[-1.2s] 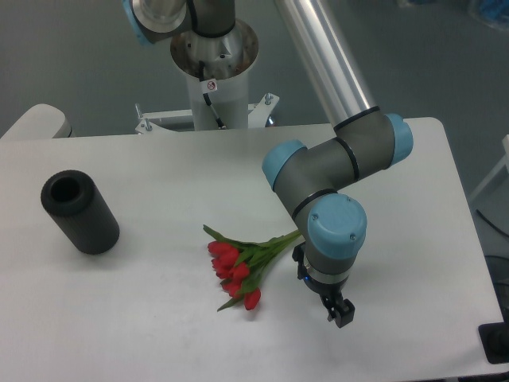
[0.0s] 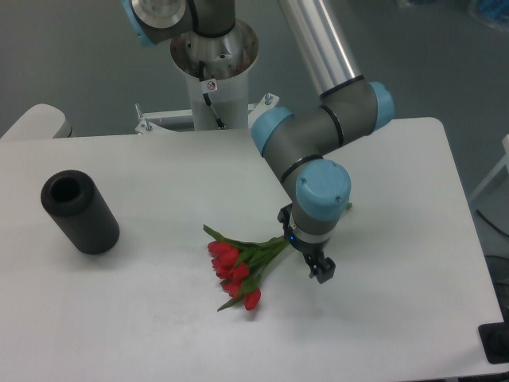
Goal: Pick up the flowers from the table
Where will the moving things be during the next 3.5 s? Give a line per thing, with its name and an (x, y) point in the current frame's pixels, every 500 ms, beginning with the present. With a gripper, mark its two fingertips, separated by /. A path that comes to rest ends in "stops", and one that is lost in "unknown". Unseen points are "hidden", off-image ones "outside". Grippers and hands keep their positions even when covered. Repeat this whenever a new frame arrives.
bouquet of red tulips: (256, 259) (256, 259) (256, 259) (268, 264) (283, 275) (297, 293) (309, 311) (309, 312)
gripper: (313, 272)/(290, 236) (298, 261)/(276, 228) (289, 252)/(282, 242) (289, 251)/(289, 250) (309, 256)/(309, 255) (325, 274)/(324, 274) (335, 292)/(335, 292) (334, 291)/(334, 291)

